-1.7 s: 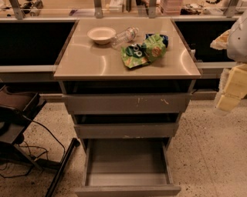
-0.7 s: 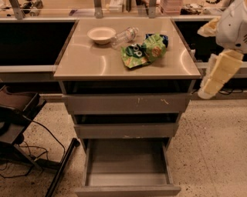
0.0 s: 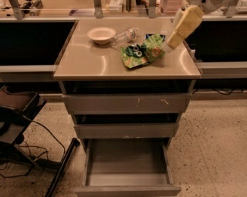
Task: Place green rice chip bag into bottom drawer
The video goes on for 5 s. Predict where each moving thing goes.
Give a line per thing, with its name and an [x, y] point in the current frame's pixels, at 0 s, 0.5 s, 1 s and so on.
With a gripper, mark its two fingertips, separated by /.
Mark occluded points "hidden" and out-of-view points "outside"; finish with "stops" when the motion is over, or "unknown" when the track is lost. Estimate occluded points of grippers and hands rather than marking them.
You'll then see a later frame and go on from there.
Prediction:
robot gripper with tan fingers: [166, 50]/[167, 42] [157, 39]/[158, 31] [149, 38]/[150, 30] [138, 36]/[139, 29] [137, 38]/[138, 31] [141, 41]/[142, 34] [146, 44]/[146, 37] [149, 51]/[148, 44] [143, 54]/[142, 47] [139, 57]/[137, 50] [139, 59]/[137, 52]

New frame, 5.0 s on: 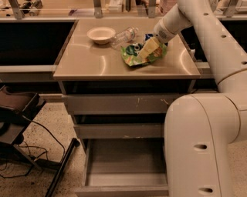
green rice chip bag: [144, 53] [141, 53] [139, 54] [138, 54] [142, 47] [147, 51] [147, 56] [145, 66] [141, 85] [145, 104] [142, 114]
robot gripper with tan fingers: [139, 59]/[137, 52] [139, 57]/[138, 53] [139, 56]/[138, 53] [139, 56]/[138, 53] [144, 49]/[142, 46] [150, 52]/[149, 49] [151, 57]/[149, 54] [149, 67]/[148, 63] [146, 85]/[146, 82] [152, 104]/[151, 101] [149, 114]/[148, 111]

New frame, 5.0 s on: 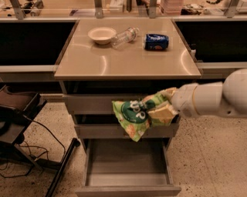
green rice chip bag: [142, 114] [137, 137] [135, 149] [134, 154] [133, 155] [135, 154] [139, 156] [141, 159] [140, 162] [138, 164] [138, 164]
robot gripper with tan fingers: [149, 114]/[148, 111] [141, 138]/[141, 135] [137, 150]/[137, 148] [135, 155]/[135, 152] [135, 155]/[135, 153] [137, 155]/[137, 153] [140, 158]/[140, 155] [142, 161]/[143, 159] [141, 163]/[141, 161] [139, 165]/[139, 163] [139, 165]/[139, 163]

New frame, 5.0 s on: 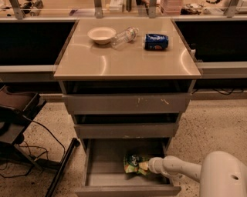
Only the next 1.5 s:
robot gripper with tan fingers: [139, 165]/[139, 163] [139, 165]/[139, 163] [136, 167]/[136, 162] [133, 169]/[134, 160]

